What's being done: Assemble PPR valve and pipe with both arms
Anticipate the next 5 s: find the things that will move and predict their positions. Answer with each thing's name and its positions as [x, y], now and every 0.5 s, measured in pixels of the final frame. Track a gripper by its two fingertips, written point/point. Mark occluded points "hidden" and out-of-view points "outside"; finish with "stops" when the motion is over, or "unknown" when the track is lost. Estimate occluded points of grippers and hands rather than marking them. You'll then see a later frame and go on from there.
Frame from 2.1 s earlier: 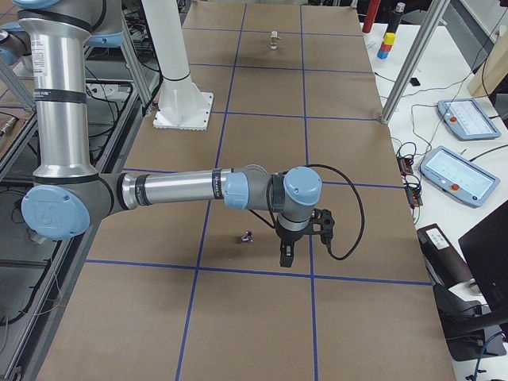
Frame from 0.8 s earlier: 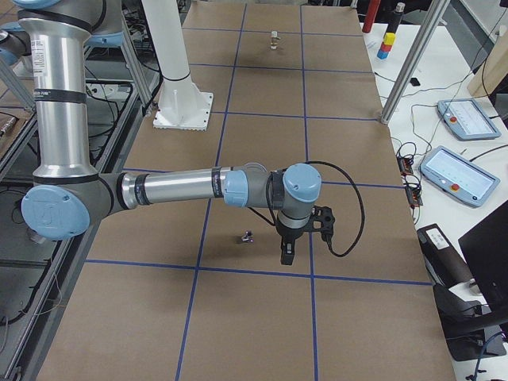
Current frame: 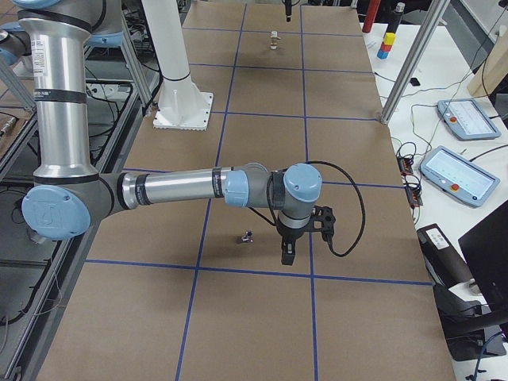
robot's left gripper: [287, 15]/[288, 22] [280, 23]/[281, 31] [277, 25]/[278, 33] [275, 29]/[275, 37] [273, 31]/[274, 39] [273, 32]/[274, 40] [273, 34]/[273, 41] [273, 35]/[273, 41] [273, 37]/[273, 42] [272, 37]/[272, 41] [278, 34]/[278, 38]
robot's right gripper: [286, 233]/[285, 260] [285, 233]/[285, 261] [284, 236]/[284, 263] [284, 238]/[283, 265] [283, 239]/[282, 267] [283, 240]/[282, 268] [282, 241]/[281, 268] [282, 241]/[281, 269] [282, 242]/[280, 270] [282, 242]/[280, 270] [284, 238]/[283, 266]

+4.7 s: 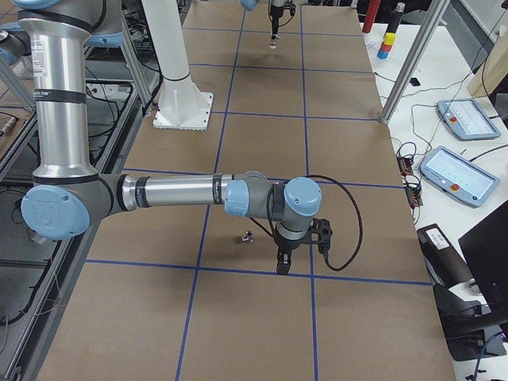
white and brass PPR valve: [274, 39] [279, 55] [285, 71] [290, 87] [293, 100] [291, 104] [288, 108] stops
robot's left gripper: [273, 36]/[274, 40] [279, 38]/[279, 42] [285, 65]/[286, 71] [295, 87]/[296, 92] [290, 99]/[291, 104] [289, 101]/[290, 107] [288, 103]/[289, 108] [287, 104]/[287, 109] [288, 100]/[289, 111] [293, 91]/[294, 101] [297, 65]/[297, 73]
robot's right gripper: [282, 241]/[280, 269] [285, 237]/[284, 265] [288, 233]/[287, 260] [291, 230]/[291, 258] [290, 231]/[289, 259] [290, 231]/[289, 258] [290, 231]/[289, 259] [290, 231]/[289, 259] [290, 231]/[290, 259] [292, 225]/[292, 253] [288, 199]/[289, 223]

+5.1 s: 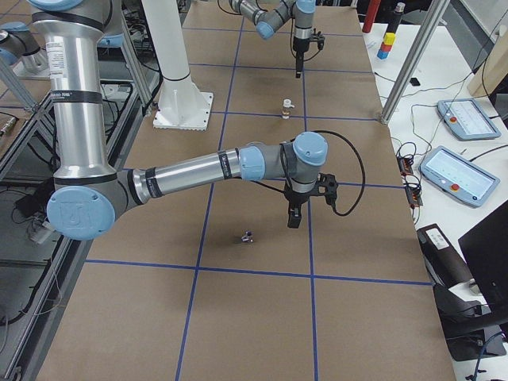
robot's right gripper: [284, 199]/[285, 223] [261, 211]/[262, 233] [254, 216]/[256, 238] [251, 219]/[253, 240] [252, 223]/[254, 244] [251, 226]/[253, 245] [250, 231]/[252, 242] stops

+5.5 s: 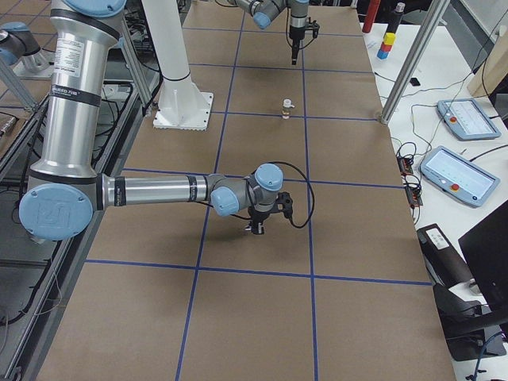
small chrome pipe fitting: [251, 227] [271, 183] [290, 138] [302, 105] [297, 96] [292, 91] [289, 92] [288, 94] stops
robot's left gripper: [295, 57]/[293, 66] [294, 56]/[293, 65] [295, 51]/[291, 60] [299, 34]/[294, 43] [299, 28]/[293, 36] stops
robot's right gripper: [253, 225]/[254, 232] [277, 196]/[278, 202] [301, 140]/[300, 145] [306, 103]/[305, 107] [300, 93]/[299, 96] [293, 90]/[293, 94] [290, 93]/[289, 96] stops

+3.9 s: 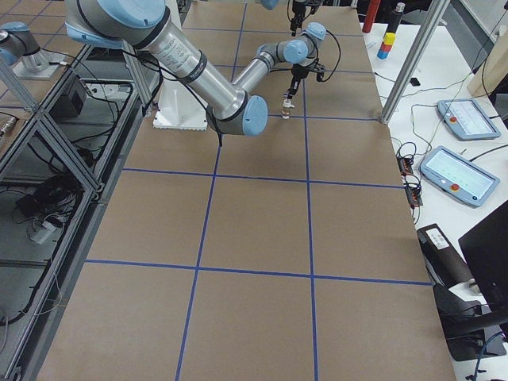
robot's right gripper: [289, 96]/[289, 99] [289, 96]/[288, 99] [288, 97]/[288, 100] [288, 97]/[287, 100] [288, 97]/[287, 101] [288, 98]/[287, 101] [287, 99]/[287, 103] [287, 100]/[287, 103] [287, 99]/[287, 103] [287, 98]/[287, 104] [294, 84]/[292, 95]

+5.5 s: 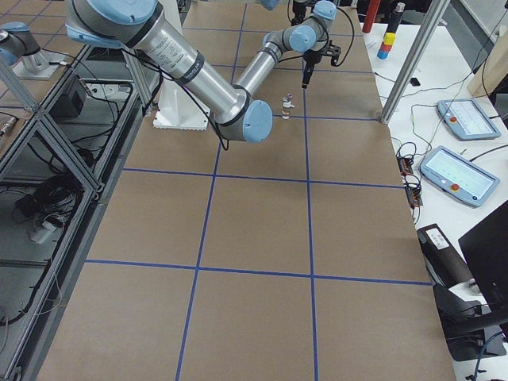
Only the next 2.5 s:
robot's left gripper: [300, 28]/[294, 36] [308, 5]/[303, 13] outside outside stops
robot's right gripper: [309, 78]/[306, 91] [315, 126]/[318, 142] [303, 187]/[310, 210] [290, 228]/[295, 253] [283, 242]/[284, 269] [285, 236]/[286, 263]

